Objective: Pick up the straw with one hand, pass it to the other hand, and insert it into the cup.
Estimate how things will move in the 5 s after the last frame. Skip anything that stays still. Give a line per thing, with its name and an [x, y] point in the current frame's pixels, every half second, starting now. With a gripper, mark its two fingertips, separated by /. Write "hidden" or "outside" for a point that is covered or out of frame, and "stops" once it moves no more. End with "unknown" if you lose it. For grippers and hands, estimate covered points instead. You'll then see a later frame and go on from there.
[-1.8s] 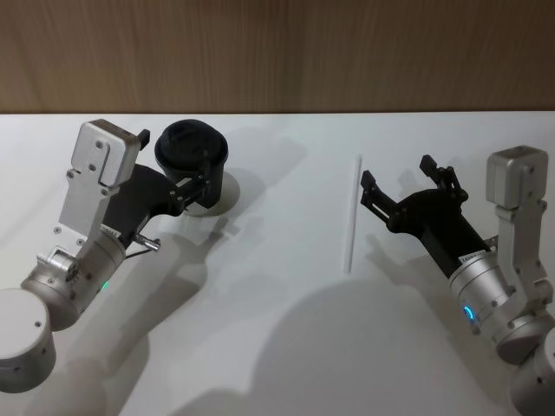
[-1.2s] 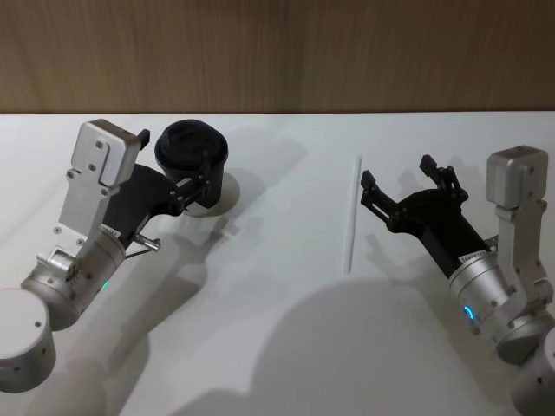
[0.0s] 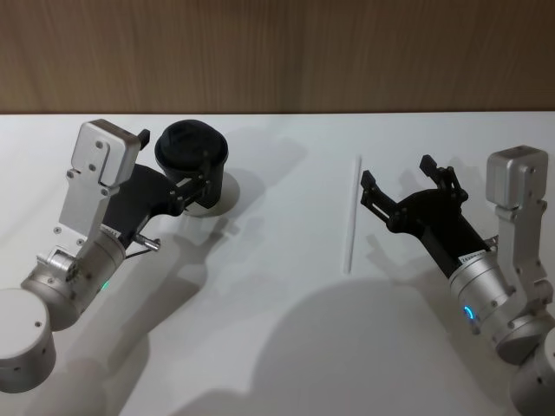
robot's right gripper: [367, 176]/[425, 160] [368, 176]/[426, 160] [364, 193]/[420, 174] [347, 213]/[402, 191] [338, 227]/[391, 204] [336, 233]/[387, 210] [334, 235]/[384, 212] [334, 236]/[383, 214] [334, 238]/[383, 216] [333, 240]/[382, 218] [340, 240]/[375, 224]

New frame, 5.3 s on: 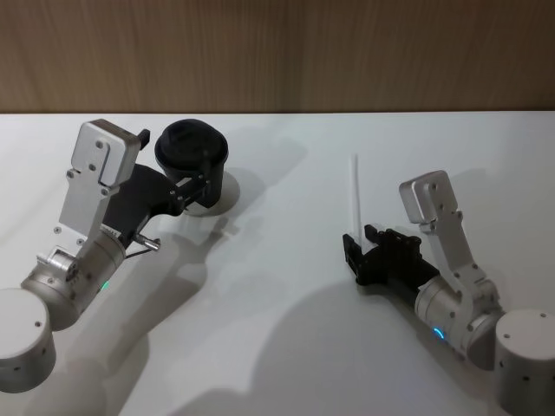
white straw: [356, 212] [332, 210] [336, 193] [338, 129] [333, 80] [324, 47] [313, 39] [309, 38] stops
robot's left gripper: [147, 133]/[205, 163] [147, 133]/[205, 163] [147, 133]/[205, 163] [147, 133]/[205, 163] [152, 110]/[211, 139] [165, 66]/[224, 92] [177, 25]/[231, 42] [208, 0]/[254, 7] outside outside outside
robot's right gripper: [348, 239]/[368, 230] [358, 239]/[361, 238] [360, 225]/[362, 224] [365, 173]/[366, 173] [365, 110]/[367, 109] [352, 90]/[354, 89] [342, 89]/[344, 88] stops

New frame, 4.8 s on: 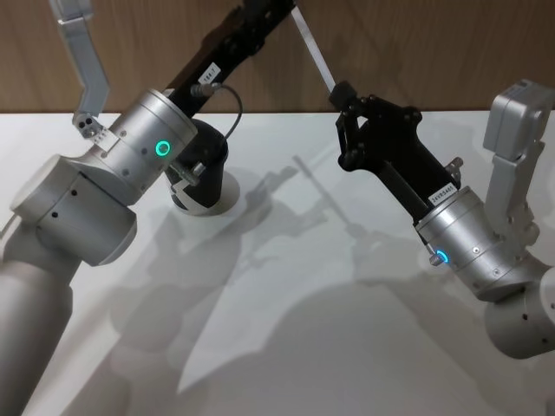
white straw: [308, 37] [308, 37] [308, 37] [309, 37] [309, 38] [310, 41] [274, 43] [237, 32] [210, 36] [196, 47] [190, 54]
robot's right gripper: [338, 88]/[340, 87] [338, 88]/[340, 87] [338, 88]/[340, 87] [338, 88]/[340, 87] [338, 88]/[340, 87] [324, 90]/[347, 78] [309, 97]/[360, 71] [306, 100]/[365, 70] stops

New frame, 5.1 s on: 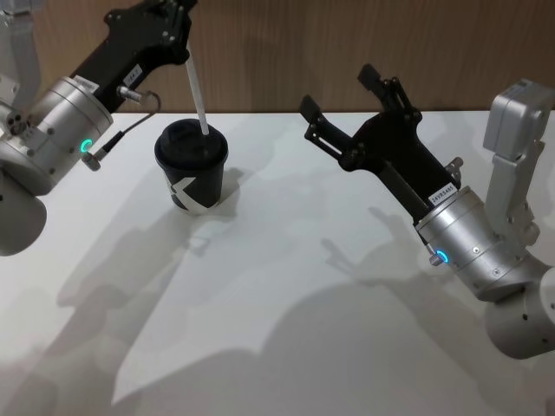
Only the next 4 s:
white straw: [189, 55] [185, 64] [187, 69] [189, 74] [192, 85] [196, 107] [195, 133] stops
robot's left gripper: outside outside [183, 7]/[186, 8] [187, 12]/[190, 13] [193, 21]/[195, 22] [194, 34]/[208, 39] [180, 34]/[219, 51] [150, 35]/[207, 60] [144, 66]/[200, 91]
robot's right gripper: [306, 100]/[365, 70] [306, 100]/[365, 70] [306, 100]/[365, 70] [306, 100]/[365, 70] [306, 100]/[365, 70] [306, 100]/[365, 70] [304, 102]/[363, 71] [290, 119]/[349, 86] [285, 138]/[344, 103]

